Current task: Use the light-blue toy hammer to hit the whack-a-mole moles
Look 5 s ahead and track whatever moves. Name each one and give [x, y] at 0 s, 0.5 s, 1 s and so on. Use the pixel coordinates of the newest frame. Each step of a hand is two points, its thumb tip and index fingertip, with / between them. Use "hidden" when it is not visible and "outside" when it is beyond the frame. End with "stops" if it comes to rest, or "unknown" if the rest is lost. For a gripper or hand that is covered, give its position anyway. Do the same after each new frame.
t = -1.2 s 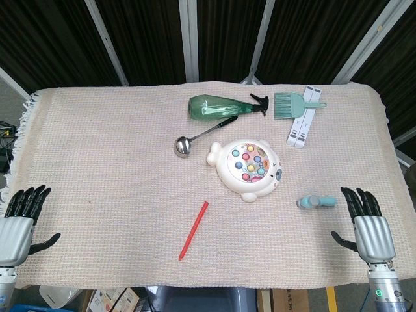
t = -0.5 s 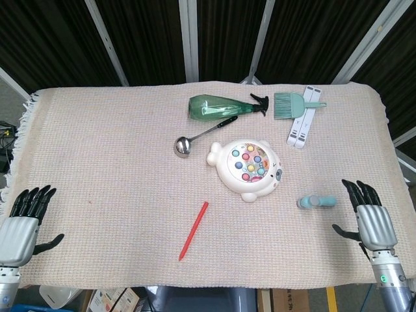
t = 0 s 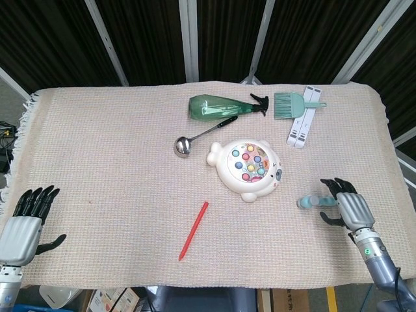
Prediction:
light-blue toy hammer: [316, 201] [316, 201] [316, 201] [316, 201] [315, 201] [314, 201] [311, 195] [289, 182] [274, 170] [273, 166] [274, 166]
right robot hand: [321, 213]/[321, 180] [317, 212]/[313, 191] [316, 209]/[314, 194] [317, 207]/[315, 196] [316, 206]/[316, 197] [316, 205]/[316, 197] [312, 200]/[315, 192] [291, 186]/[293, 178] [277, 175]/[276, 166] [277, 170]/[275, 162] [277, 170]/[276, 162]

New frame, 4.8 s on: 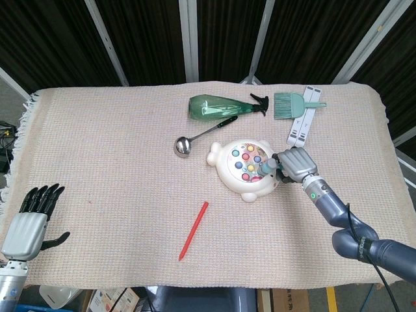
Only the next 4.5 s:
light-blue toy hammer: [275, 166] [272, 165] [266, 161] [263, 161] [271, 159] [301, 173] [310, 181] [313, 183] stops
right robot hand: [278, 170]/[277, 162] [275, 169]/[274, 161] [270, 164]/[268, 157] [266, 164]/[264, 157] [274, 163]/[273, 155] [303, 178]/[303, 170] [311, 186]/[312, 178] [314, 188]/[315, 179] [316, 190]/[310, 175] [315, 199]/[310, 164]

